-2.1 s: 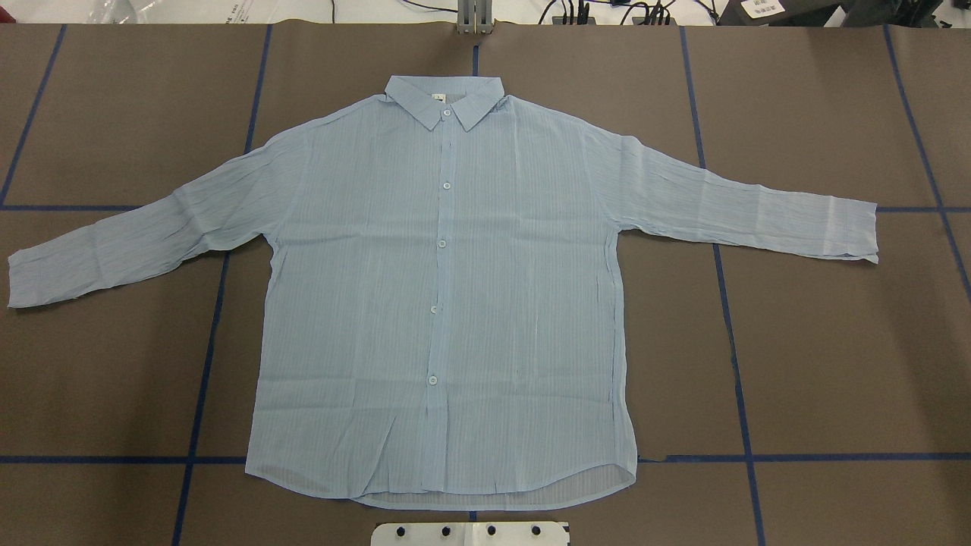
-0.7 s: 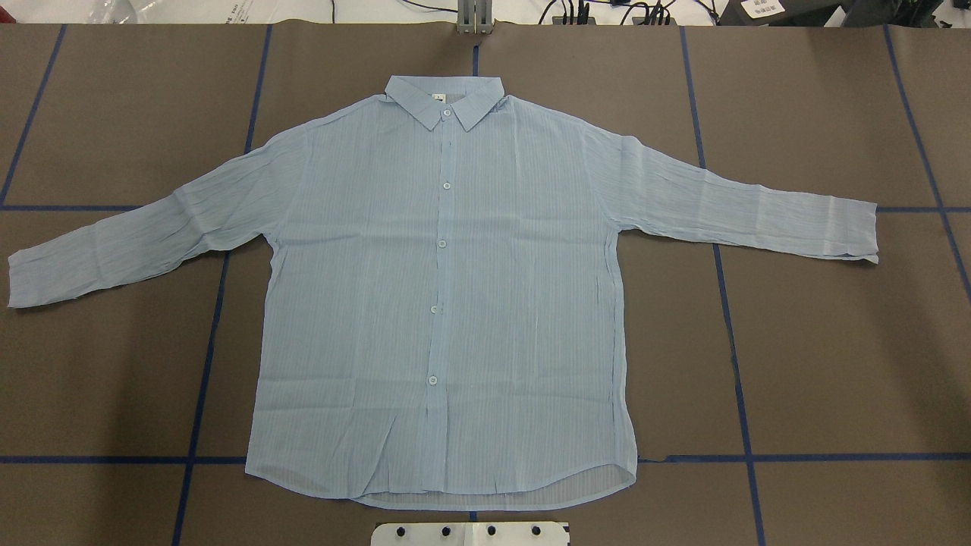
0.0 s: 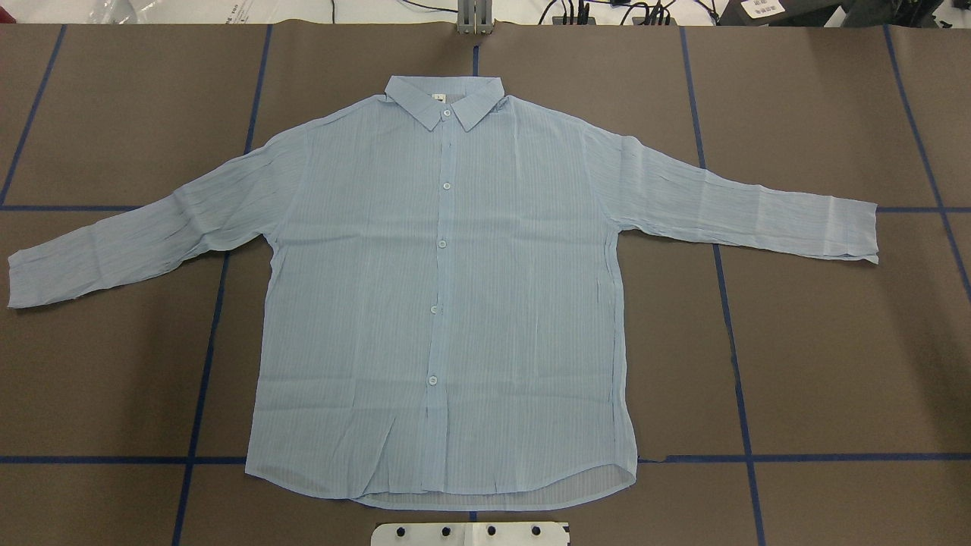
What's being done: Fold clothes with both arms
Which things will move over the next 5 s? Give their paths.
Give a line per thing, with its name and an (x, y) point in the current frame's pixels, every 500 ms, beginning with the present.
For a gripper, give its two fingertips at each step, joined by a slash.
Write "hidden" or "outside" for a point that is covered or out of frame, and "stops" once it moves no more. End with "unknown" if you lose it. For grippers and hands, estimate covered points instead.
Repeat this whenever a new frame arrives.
light blue button-up shirt: (439, 288) (439, 288) (439, 288) (439, 288) (439, 288) (439, 288) (439, 288) (436, 288) (427, 289) (418, 292) (414, 295)
robot's right gripper: outside (895, 165)/(945, 159) (856, 185)/(900, 178) (855, 199)/(889, 194) (853, 208)/(882, 203) (859, 209)/(874, 207) (853, 196)/(854, 196) (802, 143)/(803, 143) (656, 117)/(657, 118) (534, 109)/(535, 109) (450, 112)/(451, 113)

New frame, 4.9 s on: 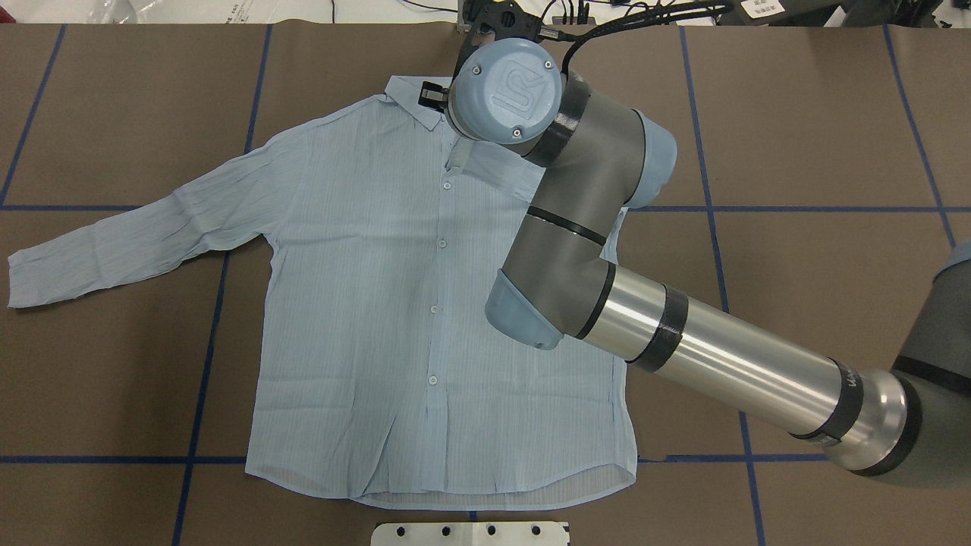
robot's left gripper: outside outside outside outside outside outside outside outside outside/(19, 291) outside/(34, 305) (9, 294)/(38, 309)
robot's right gripper: (460, 112)/(461, 113) (399, 130)/(400, 131) (355, 143)/(387, 150) (339, 120)/(401, 140) (453, 64)/(513, 83) (673, 76)/(736, 78) (860, 120)/(921, 113) (914, 134)/outside (916, 138)/outside stops

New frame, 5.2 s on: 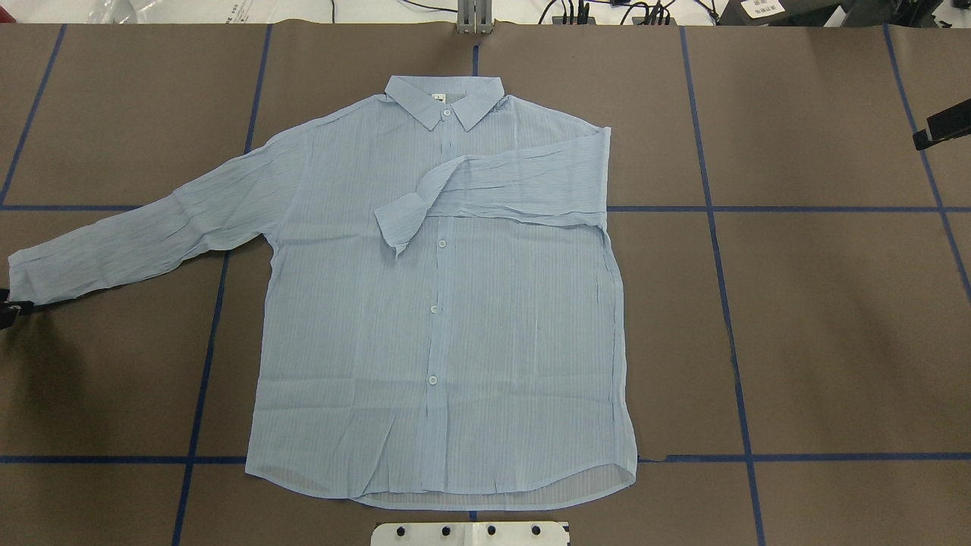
light blue button-up shirt: (413, 297) (413, 297) (414, 297) (417, 297) (424, 297) (433, 298) (441, 299) stops
robot's left gripper: (11, 296)/(35, 309) (19, 301)/(28, 307) (28, 301)/(28, 301) (60, 262)/(60, 262) (136, 167)/(136, 167) (249, 90)/(249, 90) (416, 103)/(416, 103) (516, 152)/(516, 152) (528, 191)/(557, 196) (498, 185)/(553, 202) (404, 204)/(457, 228)
robot's right gripper: (919, 142)/outside (919, 142)/outside (918, 142)/outside (918, 141)/outside (917, 141)/outside (917, 141)/outside (916, 141)/outside (917, 141)/outside (916, 139)/outside (893, 137)/(955, 135) (788, 194)/(846, 202)

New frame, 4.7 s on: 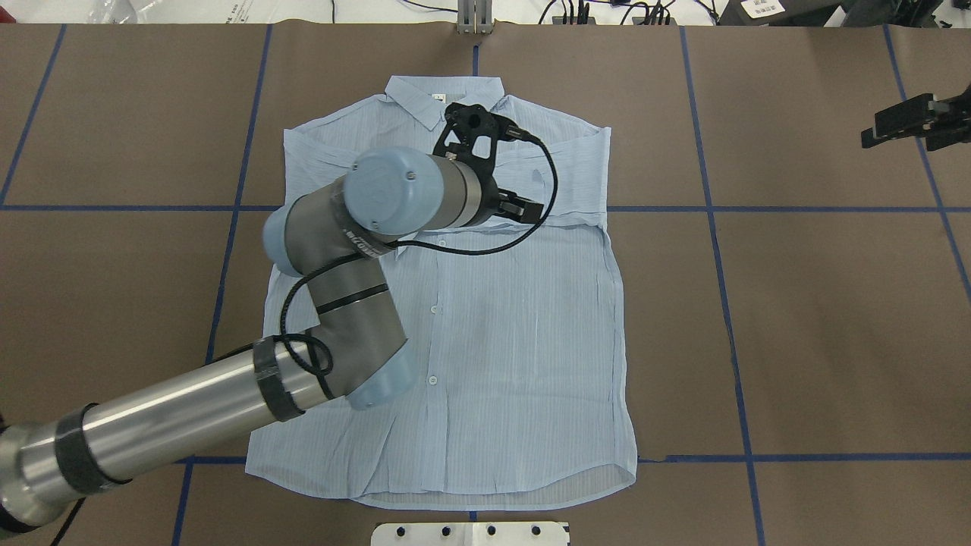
robot's left gripper: (476, 187)/(529, 206) (370, 218)/(423, 242) (265, 300)/(319, 318) (247, 397)/(304, 405) (238, 441)/(284, 445) (246, 461)/(277, 463) (250, 463)/(270, 464) (263, 463)/(263, 463) (271, 460)/(271, 460) (273, 447)/(273, 447) (272, 439)/(272, 439)
robot's right gripper: (863, 142)/(923, 144) (764, 228)/(823, 237) (698, 345)/(759, 356) (678, 409)/(739, 419) (674, 419)/(735, 428) (672, 423)/(734, 431) (671, 427)/(732, 435) (669, 433)/(730, 441) (666, 447)/(727, 455) (642, 458)/(694, 463) (611, 460)/(656, 466)

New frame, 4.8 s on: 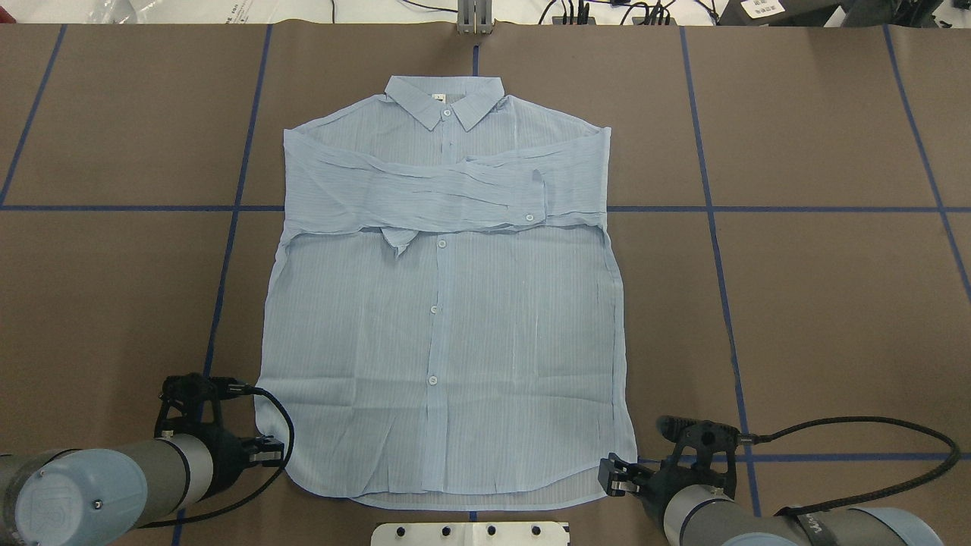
light blue button-up shirt: (446, 302) (446, 302) (446, 302) (446, 302) (449, 304) (455, 346) (457, 355) (455, 315) (455, 277) stops
robot's left gripper: (272, 441)/(273, 441) (272, 438)/(272, 438) (272, 438)/(272, 438) (271, 437)/(272, 437) (278, 442)/(278, 442) (232, 515)/(233, 515) (240, 499)/(240, 499) (278, 301)/(278, 301) (279, 188)/(279, 188) (301, 186)/(302, 186) (301, 188)/(301, 188)
robot's right gripper: (613, 459)/(662, 466) (615, 461)/(652, 466) (622, 465)/(644, 468) (627, 469)/(627, 469) (629, 462)/(629, 462) (697, 506)/(697, 506) (710, 487)/(710, 487) (649, 347)/(649, 347) (622, 229)/(622, 229) (612, 191)/(612, 191) (616, 184)/(616, 184)

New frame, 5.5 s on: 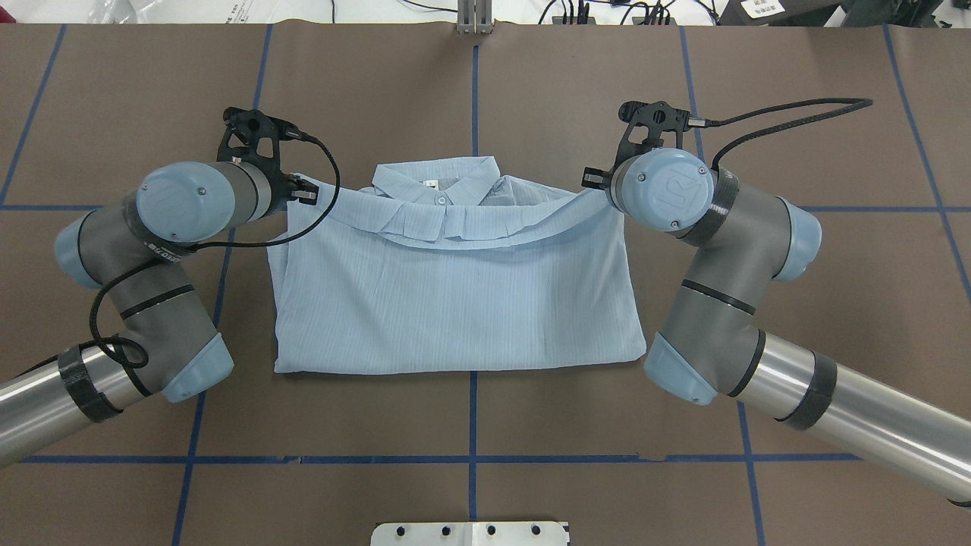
light blue button-up shirt: (455, 273) (455, 273) (455, 273) (455, 273) (455, 273) (455, 273) (451, 273) (423, 265) (390, 247) (381, 229) (373, 212)
robot's left gripper: (297, 181)/(298, 181) (283, 183)/(297, 187) (254, 198)/(302, 215) (245, 282)/(296, 296) (266, 332)/(314, 341) (286, 349)/(309, 353) (295, 352)/(295, 353) (238, 273)/(239, 274) (240, 130)/(241, 130) (296, 61)/(297, 61) (273, 55)/(303, 67)
robot's right gripper: (619, 184)/(619, 184) (622, 182)/(622, 182) (604, 172)/(633, 178) (593, 166)/(648, 178) (593, 166)/(649, 177) (593, 166)/(649, 177) (593, 166)/(649, 177) (592, 167)/(647, 178) (587, 167)/(643, 179) (580, 165)/(635, 177) (546, 155)/(600, 172)

